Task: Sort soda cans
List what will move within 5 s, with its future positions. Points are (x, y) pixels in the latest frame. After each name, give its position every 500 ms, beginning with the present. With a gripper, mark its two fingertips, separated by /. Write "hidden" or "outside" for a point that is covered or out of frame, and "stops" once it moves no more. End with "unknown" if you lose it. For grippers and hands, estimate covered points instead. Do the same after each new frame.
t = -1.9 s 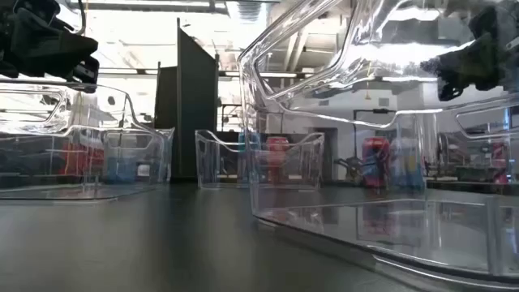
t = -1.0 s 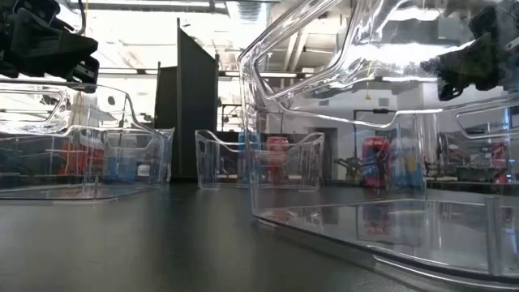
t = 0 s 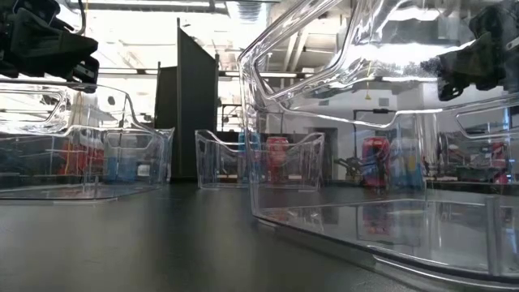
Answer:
left gripper: (95, 45)/(97, 45) (95, 44)/(97, 44) (99, 28)/(101, 28) (104, 8)/(106, 8) outside outside outside outside outside outside outside
right gripper: (421, 65)/(423, 66) (419, 34)/(422, 35) (417, 24)/(420, 24) (409, 41)/(414, 42) (395, 65)/(406, 67) (382, 89)/(398, 93) (370, 112)/(391, 115) (360, 131)/(388, 133) (361, 141)/(391, 143) (361, 145)/(395, 145) (365, 159)/(401, 157)

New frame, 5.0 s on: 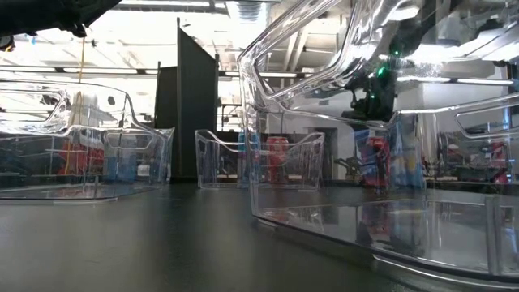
red soda can: (375, 163) (375, 163) (375, 163) (374, 163) (370, 161) (365, 158) (360, 125) (334, 96) (309, 84) (291, 102) (289, 126)
right gripper: (365, 159)/(401, 157) (367, 163)/(403, 161) (367, 163)/(403, 161) (366, 163)/(394, 161) (362, 162)/(384, 161) (357, 159)/(381, 157) (352, 122)/(377, 121) (326, 91)/(349, 94) (299, 78)/(323, 84) (281, 95)/(306, 100) (279, 119)/(304, 123)

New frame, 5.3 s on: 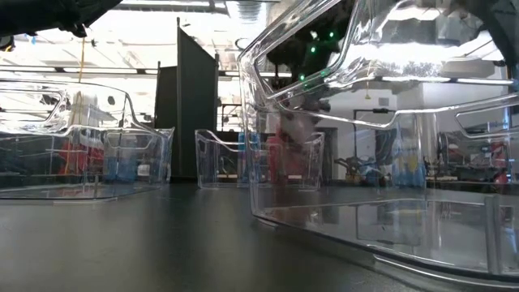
red soda can: (292, 144) (294, 156) stops
right gripper: (282, 139)/(307, 142) (284, 148)/(309, 150) (280, 141)/(312, 143) (275, 130)/(315, 133) (281, 113)/(313, 118) (317, 113)/(343, 113) (350, 121)/(377, 118) (369, 129)/(400, 128) (388, 138)/(423, 137) (389, 153)/(424, 150) (391, 159)/(425, 156)

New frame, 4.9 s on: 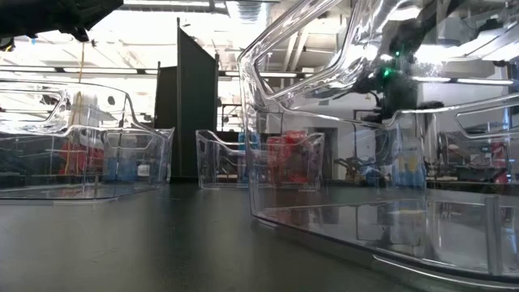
blue and white Spindrift can: (407, 163) (407, 163) (407, 163) (407, 163) (406, 163) (396, 162) (385, 161) (375, 161) (371, 161) (371, 146) (369, 100)
left gripper: (122, 2)/(123, 2) (122, 3)/(124, 2) (122, 3)/(124, 2) (122, 3)/(124, 2) (122, 3)/(124, 2) (122, 3)/(124, 2) (122, 3)/(124, 3) (122, 4)/(124, 3) (123, 6)/(125, 6) (125, 12)/(127, 11) (126, 14)/(127, 13)
right gripper: (391, 158)/(425, 155) (391, 163)/(424, 159) (391, 165)/(424, 160) (391, 165)/(423, 161) (389, 162)/(420, 159) (379, 158)/(411, 155) (368, 154)/(401, 150) (358, 150)/(392, 146) (355, 147)/(389, 141) (354, 131)/(391, 124) (354, 84)/(393, 78)

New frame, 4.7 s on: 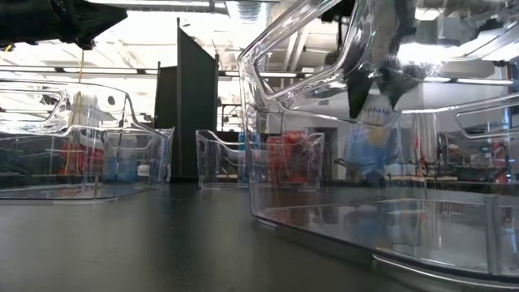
blue and white Spindrift can: (371, 133) (368, 72) (373, 20) (419, 41) (451, 102) (454, 133) (442, 132) (438, 134) (437, 137) stops
right gripper: (354, 118)/(392, 111) (354, 54)/(394, 49) (355, 3)/(396, 0) outside (430, 72)/(466, 54) (428, 113)/(469, 92) (414, 115)/(465, 95) (407, 114)/(462, 96) (402, 113)/(460, 97) (401, 107)/(458, 93) (404, 94)/(457, 82)

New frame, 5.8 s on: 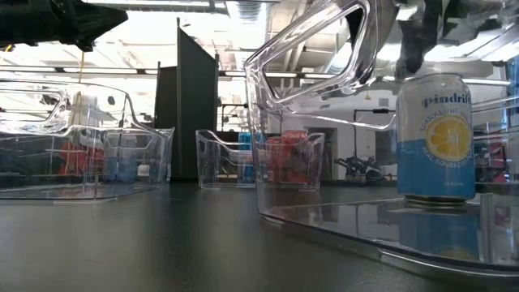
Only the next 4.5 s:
left gripper: (126, 16)/(128, 15) (126, 16)/(128, 15) (126, 16)/(128, 15) (129, 20)/(130, 19) (136, 32)/(137, 31) (142, 39)/(143, 38) (143, 41)/(144, 40) (143, 42)/(144, 41) (143, 44)/(144, 43) (143, 47)/(144, 46)
right gripper: (410, 73)/(456, 65) (401, 49)/(441, 44) outside outside outside outside outside outside outside outside

